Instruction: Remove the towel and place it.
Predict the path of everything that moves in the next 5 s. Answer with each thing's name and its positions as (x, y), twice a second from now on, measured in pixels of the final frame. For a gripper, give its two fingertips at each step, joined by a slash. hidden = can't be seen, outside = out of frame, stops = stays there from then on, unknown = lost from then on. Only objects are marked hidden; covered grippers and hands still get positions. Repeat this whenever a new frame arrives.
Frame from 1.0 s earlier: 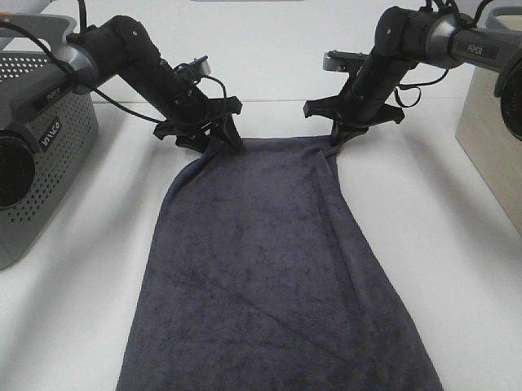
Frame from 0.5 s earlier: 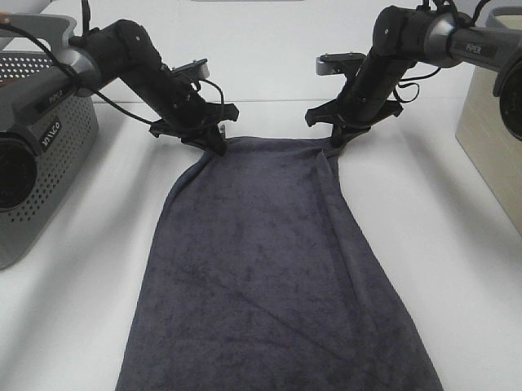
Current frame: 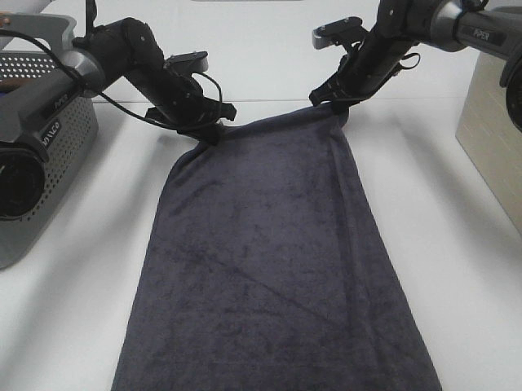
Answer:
dark grey towel: (269, 267) (270, 259) (268, 249) (263, 245) (262, 240) (262, 246) (260, 252) stops
left gripper: (214, 144)/(219, 140) (209, 118)/(216, 114) (223, 88)/(231, 82) (226, 83)/(234, 77) (226, 78)/(233, 72) (225, 92)/(233, 86) (206, 97)/(230, 83) (204, 104)/(222, 91) (202, 111)/(214, 99) (200, 112)/(210, 100) (198, 94)/(208, 82)
right gripper: (332, 109)/(338, 112) (317, 90)/(323, 94) (310, 74)/(316, 78) (307, 78)/(312, 83) (305, 71)/(310, 76) (303, 82)/(309, 87) (316, 77)/(327, 83) (316, 85)/(329, 93) (316, 93)/(330, 103) (316, 94)/(330, 104) (319, 72)/(333, 85)

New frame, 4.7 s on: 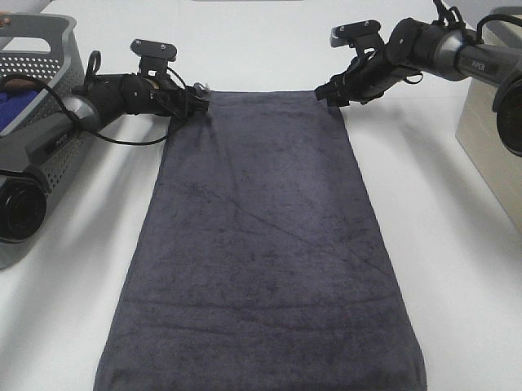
left gripper: (199, 112)/(209, 99) (197, 77)/(208, 67) (192, 46)/(200, 39) (184, 29)/(189, 23) outside outside outside outside outside outside outside
right gripper: (316, 94)/(330, 104) (322, 53)/(335, 68) (339, 21)/(362, 30) (361, 7)/(403, 2) outside outside outside outside outside outside outside

